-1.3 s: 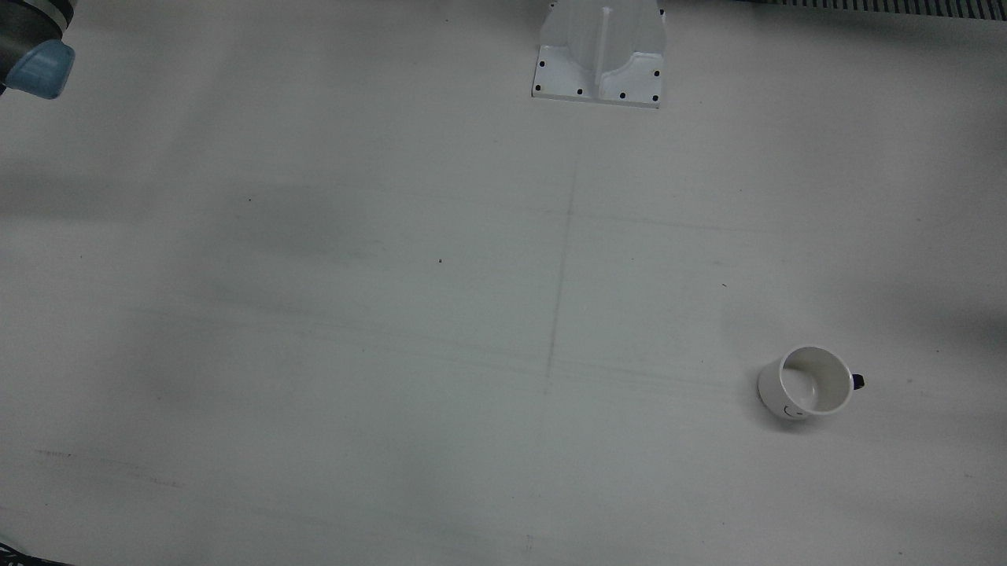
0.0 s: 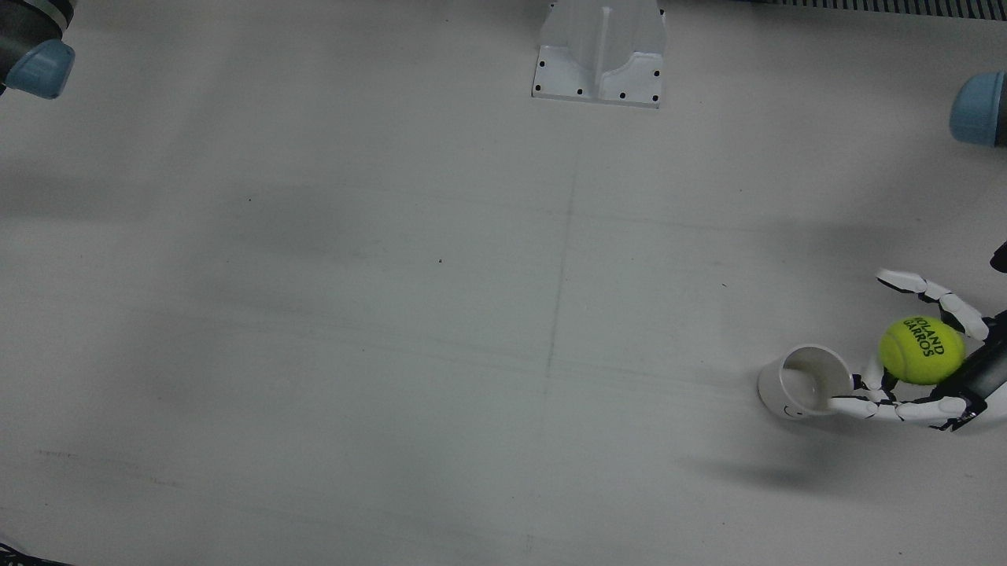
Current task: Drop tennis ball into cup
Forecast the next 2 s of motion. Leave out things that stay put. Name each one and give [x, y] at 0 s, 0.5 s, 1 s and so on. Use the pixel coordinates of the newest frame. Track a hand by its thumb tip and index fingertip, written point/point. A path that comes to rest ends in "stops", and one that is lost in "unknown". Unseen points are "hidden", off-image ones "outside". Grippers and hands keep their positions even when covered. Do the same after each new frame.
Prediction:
yellow tennis ball: [922, 351] [863, 367] [810, 382] [807, 386] [803, 389]
robot hand: [878, 275]/[829, 404] [869, 276]/[845, 444] [861, 277]/[859, 480] outside outside

